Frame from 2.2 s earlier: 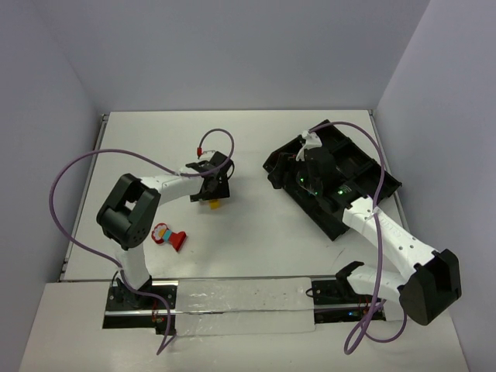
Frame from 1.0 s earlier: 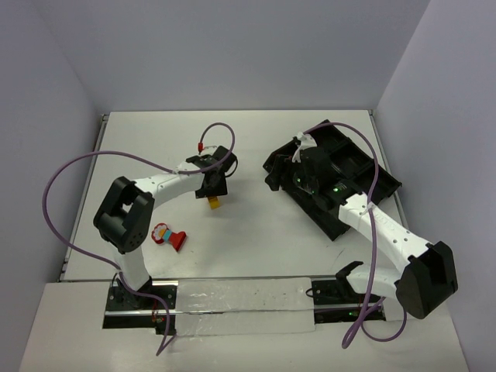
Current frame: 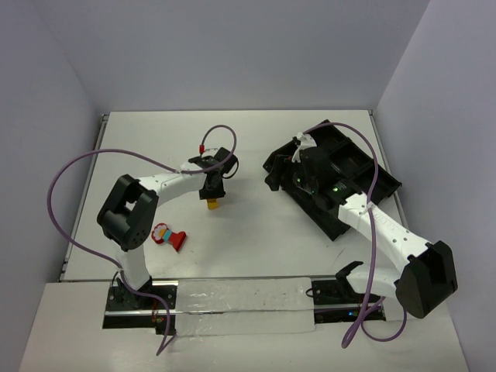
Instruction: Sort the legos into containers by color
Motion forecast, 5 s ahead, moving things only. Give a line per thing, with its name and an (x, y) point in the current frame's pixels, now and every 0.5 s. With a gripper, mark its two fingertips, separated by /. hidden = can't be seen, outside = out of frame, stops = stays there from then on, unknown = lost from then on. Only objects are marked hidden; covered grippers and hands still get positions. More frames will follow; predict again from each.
yellow rectangular lego brick: (212, 204) (218, 185) (225, 161) (225, 160) (225, 160) (223, 161) (229, 167) (273, 175) (341, 185) (345, 210) (341, 212)
yellow curved lego brick: (212, 201) (215, 184) (218, 160) (219, 159) (219, 159) (217, 160) (207, 156) (196, 153) (193, 154) (193, 157) (203, 166)
robot's left gripper: (207, 197)/(215, 197) (203, 162)/(210, 159) (219, 159)/(221, 157) (219, 158)/(220, 156) (219, 158)/(220, 157) (219, 158)/(219, 157) (205, 154)/(206, 152) (198, 152)/(199, 150) (192, 155)/(195, 151) (192, 157)/(196, 154) (205, 165)/(211, 162)
robot's right gripper: (266, 179)/(284, 179) (261, 180)/(277, 179) (242, 165)/(250, 162) (232, 153)/(235, 154) (224, 152)/(226, 153) (222, 153)/(223, 154) (228, 160)/(230, 161) (265, 155)/(271, 156) (348, 179)/(357, 184) (347, 199)/(360, 207) (311, 178)/(333, 184)

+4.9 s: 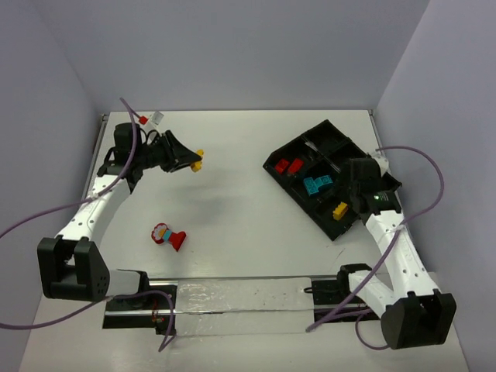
yellow curved lego brick: (198, 160) (225, 187) (249, 178) (248, 175) (247, 177) (244, 175) (243, 174) (243, 174) (243, 175) (250, 173) (292, 159)
robot's left gripper: (196, 160)/(200, 157) (221, 185)/(228, 184) (250, 178)/(253, 177) (250, 172)/(250, 172) (250, 176)/(249, 176) (246, 172)/(245, 172) (246, 172)/(245, 172) (246, 172)/(245, 172) (246, 173)/(245, 173) (242, 177)/(246, 177) (213, 164)/(223, 162)
robot's right gripper: (337, 190)/(357, 200) (286, 181)/(307, 184) (255, 177)/(270, 178) (251, 170)/(256, 171) (251, 164)/(252, 164) (251, 168)/(252, 168) (249, 168)/(250, 169) (249, 166)/(249, 166) (248, 167)/(249, 167) (250, 166)/(252, 166) (295, 152)/(302, 154)

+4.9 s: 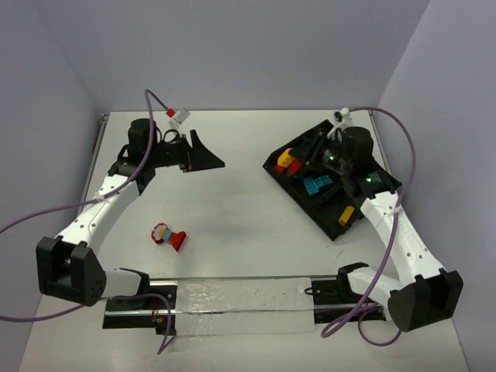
yellow curved lego brick: (286, 158) (335, 165) (343, 190) (342, 206) (333, 209) stops
red curved lego brick: (179, 241) (179, 241) (179, 241) (179, 241) (179, 241) (179, 241) (179, 241) (179, 241) (179, 240) (181, 229) (184, 202)
small red lego brick: (173, 239) (173, 239) (173, 239) (173, 239) (173, 239) (173, 239) (173, 239) (173, 239) (174, 237) (176, 225) (180, 197)
robot's left gripper: (215, 165)/(225, 163) (197, 168)/(213, 162) (187, 170)/(206, 162) (175, 176)/(196, 166) (167, 183)/(189, 172) (144, 221)/(160, 202) (157, 238)/(170, 221) (161, 245)/(173, 227) (167, 242)/(176, 229) (171, 234)/(176, 227) (174, 198)/(181, 191)
robot's right gripper: (290, 152)/(297, 154) (341, 156)/(349, 161) (348, 183)/(356, 188) (345, 197)/(353, 202) (337, 192)/(353, 201) (279, 170)/(298, 171) (260, 181)/(279, 179) (259, 181)/(279, 179) (260, 181)/(279, 179) (262, 178)/(282, 176) (258, 179)/(277, 177)

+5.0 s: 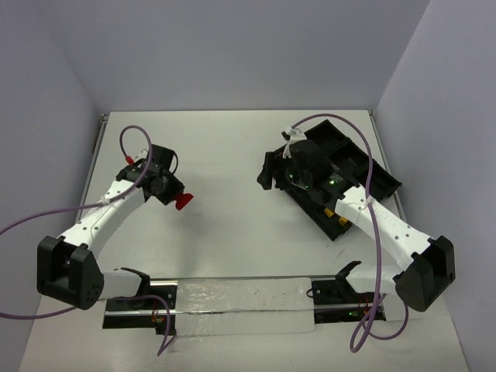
red curved lego brick: (184, 202) (191, 184) (198, 181) (198, 180) (196, 179) (193, 179) (192, 179) (191, 179) (196, 186) (224, 183) (277, 169)
red round flower lego: hidden hidden (188, 161) (188, 161) (187, 160) (186, 159) (186, 158) (185, 158) (181, 155) (176, 153) (176, 155)
small red lego brick: (180, 197) (188, 180) (193, 174) (193, 174) (191, 173) (189, 172) (189, 172) (188, 172) (185, 170) stops
robot's left gripper: (174, 198)/(181, 191) (182, 181)/(189, 174) (189, 176)/(196, 170) (190, 176)/(197, 170) (189, 174)/(196, 168) (188, 174)/(195, 168) (187, 173)/(194, 167) (186, 172)/(193, 166) (182, 173)/(189, 167) (177, 169)/(184, 162) (176, 170)/(183, 164)
robot's right gripper: (258, 179)/(277, 177) (216, 191)/(232, 186) (201, 189)/(216, 185) (192, 185)/(208, 181) (192, 185)/(208, 181) (190, 182)/(202, 179) (186, 181)/(196, 179) (186, 179)/(193, 178) (190, 186)/(196, 185) (209, 189)/(215, 188) (278, 162)/(287, 164)

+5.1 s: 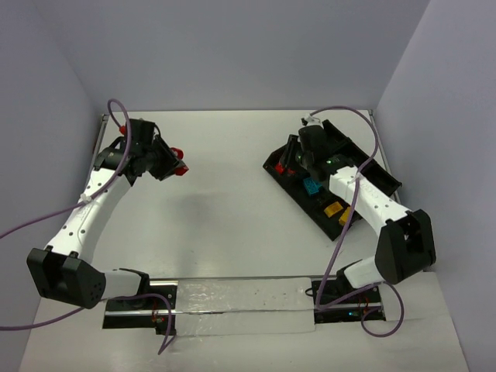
red round flower lego: (176, 155) (177, 159) (177, 162) (178, 163) (179, 166) (191, 170) (221, 180) (223, 179) (222, 177) (233, 160) (243, 153)
small red lego brick: (181, 170) (181, 175) (181, 178) (182, 178) (182, 182) (193, 187) (217, 196) stops
robot's left gripper: (176, 170)/(183, 164) (177, 175)/(184, 169) (177, 178)/(184, 172) (178, 178)/(185, 173) (177, 180)/(185, 174) (186, 186)/(194, 182) (213, 193)/(221, 192) stops
robot's right gripper: (281, 160)/(290, 162) (291, 159)/(300, 160) (293, 161)/(302, 162) (293, 162)/(302, 163) (288, 162)/(304, 163) (282, 151)/(302, 154) (255, 166)/(272, 167) (219, 174)/(235, 175) (216, 177)/(223, 178) (227, 168)/(232, 171) (239, 154)/(244, 158)

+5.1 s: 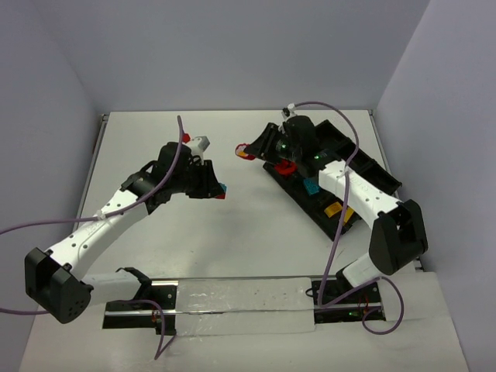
red round flower lego: (246, 152) (274, 151) (289, 154) (282, 161) hidden hidden (282, 161) stops
teal lego brick: (221, 188) (220, 186) (220, 184) (225, 182) (225, 185) (213, 199) (209, 214) hidden hidden hidden (225, 198)
small red lego brick: (219, 195) (218, 193) (219, 191) (223, 189) (223, 192) (212, 205) (209, 219) (209, 221) (209, 221) hidden hidden
robot's left gripper: (216, 191)/(223, 191) (213, 191)/(221, 191) (215, 185)/(223, 184) (221, 183)/(229, 183) (223, 184)/(230, 184) (204, 213)/(213, 212) (201, 218)/(221, 216) (205, 222)/(220, 221) (204, 221)/(213, 221) (207, 216)/(216, 216) (221, 205)/(230, 206)
robot's right gripper: (246, 150)/(252, 153) (286, 148)/(295, 150) (284, 145)/(303, 147) (274, 154)/(291, 155) (237, 179)/(251, 180) (265, 172)/(282, 177) (271, 173)/(288, 178) (269, 176)/(286, 181) (268, 176)/(285, 181) (263, 179)/(279, 183) (244, 180)/(260, 182)

